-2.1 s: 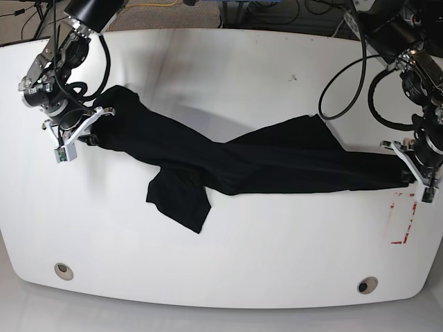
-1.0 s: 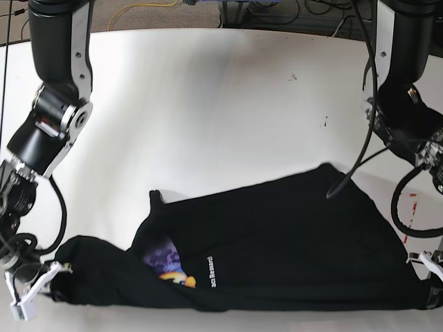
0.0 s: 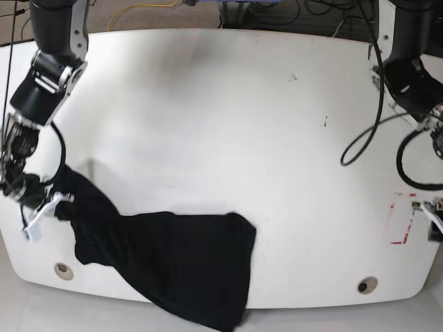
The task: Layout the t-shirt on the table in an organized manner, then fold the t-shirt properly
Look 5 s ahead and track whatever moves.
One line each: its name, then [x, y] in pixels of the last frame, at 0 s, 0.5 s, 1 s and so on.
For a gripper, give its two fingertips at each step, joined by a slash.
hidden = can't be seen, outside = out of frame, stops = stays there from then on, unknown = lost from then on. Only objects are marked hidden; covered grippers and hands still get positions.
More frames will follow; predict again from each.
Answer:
black t-shirt: [170, 252] [126, 225] [144, 201] [148, 195] [152, 189] [152, 189] [150, 193] stops
robot's left gripper: [433, 247]/[430, 246] [395, 166]/[392, 166] [385, 163]/[383, 162] [380, 164]/[377, 163] [341, 180]/[324, 174] [298, 192]/[279, 184] [312, 183]/[292, 175] [323, 177]/[304, 170] [354, 178]/[334, 174] [363, 175]/[344, 169] [363, 172]/[344, 166]
robot's right gripper: [70, 224]/[69, 224] [115, 129]/[114, 129] [150, 87]/[148, 87] [163, 56]/[162, 56] [172, 54]/[159, 59] [140, 72]/[119, 79] [115, 106]/[92, 113] [138, 156]/[115, 164] [174, 190]/[153, 200] [201, 177]/[182, 189] [197, 178]/[178, 187]

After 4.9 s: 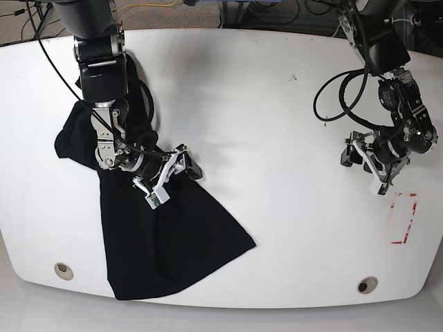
black t-shirt: [150, 194] [150, 194] [179, 176] [209, 159] [228, 149] [228, 149] [226, 148] [224, 147] [223, 147] [227, 147] [233, 147]
robot's left gripper: [363, 172]/[344, 167] [363, 172]/[344, 167] [363, 172]/[344, 166] [366, 172]/[346, 166] [375, 159]/[356, 155] [367, 150]/[349, 147] [352, 162]/[335, 160] [325, 168]/[310, 164] [315, 164]/[309, 162] [326, 161]/[323, 160] [338, 157]/[335, 156]
robot's right gripper: [197, 178]/[178, 188] [193, 176]/[185, 180] [218, 158]/[218, 158] [256, 110]/[256, 111] [266, 96]/[263, 101] [267, 89]/[254, 117] [241, 123]/[222, 150] [162, 162]/[135, 178] [108, 149]/[84, 150] [125, 144]/[101, 144] [136, 145]/[121, 146]

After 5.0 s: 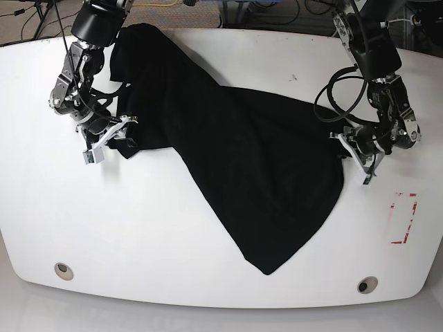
black t-shirt: [233, 147] [242, 149] [227, 159] [213, 168] [215, 167] [215, 166] stops
robot's left gripper: [338, 157]/[335, 156] [362, 155]/[358, 154] [385, 189]/[381, 189] [386, 194]/[377, 193] [345, 140]/[326, 136] [330, 137]/[311, 132] [300, 133]/[282, 127] [292, 128]/[290, 128] [299, 130]/[297, 130] stops
robot's right gripper: [136, 145]/[121, 146] [119, 149]/[118, 149] [91, 200]/[89, 200] [81, 218]/[79, 218] [94, 203]/[92, 203] [97, 199]/[95, 200] [101, 198]/[99, 198] [101, 194]/[99, 195] [101, 194]/[99, 194] [101, 193]/[99, 194] [103, 184]/[102, 184]

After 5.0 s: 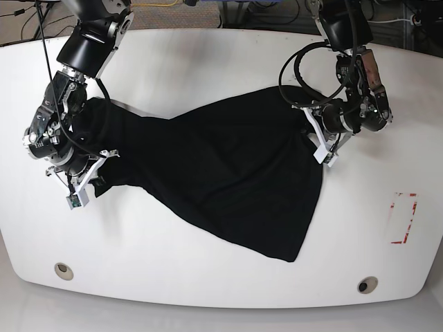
black t-shirt: [216, 163] [221, 162] [207, 189] [208, 237] [225, 288] [235, 271] [240, 210] [246, 149] [247, 143] [248, 142] [250, 142]
robot's left gripper: [299, 130]/[298, 130] [313, 142]/[312, 141] [331, 202]/[329, 201] [382, 282]/[380, 282] [421, 314]/[420, 314] [399, 261]/[397, 260] [373, 158]/[371, 158] [380, 113]/[379, 112] [384, 108]/[382, 108] stops
robot's right gripper: [103, 184]/[102, 184] [103, 187]/[101, 187] [90, 236]/[88, 237] [74, 316]/[72, 316] outside [45, 303]/[43, 303] [80, 177]/[78, 178] [99, 116]/[97, 117] [101, 107]/[99, 107] [115, 106]/[89, 112] [120, 102]/[86, 109]

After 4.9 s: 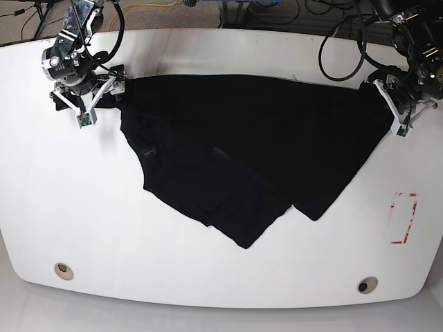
robot's left gripper: [384, 109]/[383, 108] [387, 110]/[385, 109] [387, 110]/[386, 110] [387, 110]/[385, 110] [397, 122]/[378, 116] [392, 145]/[367, 136] [378, 194]/[355, 189] [353, 206]/[332, 203] [335, 201]/[316, 200] [307, 198]/[299, 197] [302, 198]/[301, 198]
robot's right gripper: [118, 101]/[84, 109] [120, 102]/[86, 109] [123, 97]/[90, 103] [109, 100]/[108, 100] [109, 100]/[108, 100] [109, 101]/[108, 101] [109, 101]/[108, 102] stops

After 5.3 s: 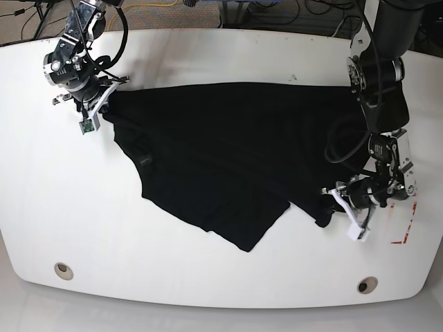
black t-shirt: [249, 149] [257, 158] [265, 205] [243, 260] [211, 292] [216, 241] [228, 188] [244, 141] [245, 134] [245, 129] [244, 127]
robot's left gripper: [321, 212]/[321, 212] [360, 217]/[359, 217] [383, 280]/[382, 280] outside outside [392, 289]/[390, 289] [369, 174]/[368, 174] [390, 124]/[389, 123] [391, 118]/[390, 118] [398, 115]/[376, 104] [410, 124]/[387, 114]
robot's right gripper: [105, 111]/[104, 111] [101, 121]/[100, 121] [66, 200]/[64, 200] [36, 311]/[34, 312] outside [38, 240]/[37, 240] [73, 139]/[72, 139] [97, 89]/[95, 89] [103, 78]/[99, 79] [117, 63]/[85, 71] [119, 67]/[88, 72]

